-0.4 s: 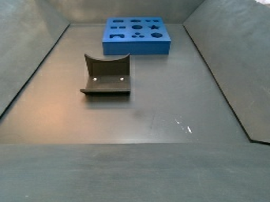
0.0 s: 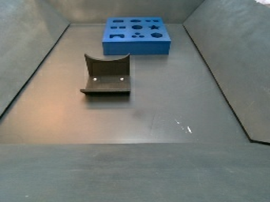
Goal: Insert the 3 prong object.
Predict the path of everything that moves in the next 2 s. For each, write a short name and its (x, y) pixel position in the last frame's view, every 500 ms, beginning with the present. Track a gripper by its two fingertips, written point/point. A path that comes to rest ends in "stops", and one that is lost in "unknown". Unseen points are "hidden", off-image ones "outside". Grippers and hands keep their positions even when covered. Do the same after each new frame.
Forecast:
red three-prong peg: hidden (139, 0) (139, 15) (138, 19) (137, 27)
robot gripper: outside outside (130, 18)/(149, 16) (128, 19)/(148, 17) (127, 28)/(146, 26)

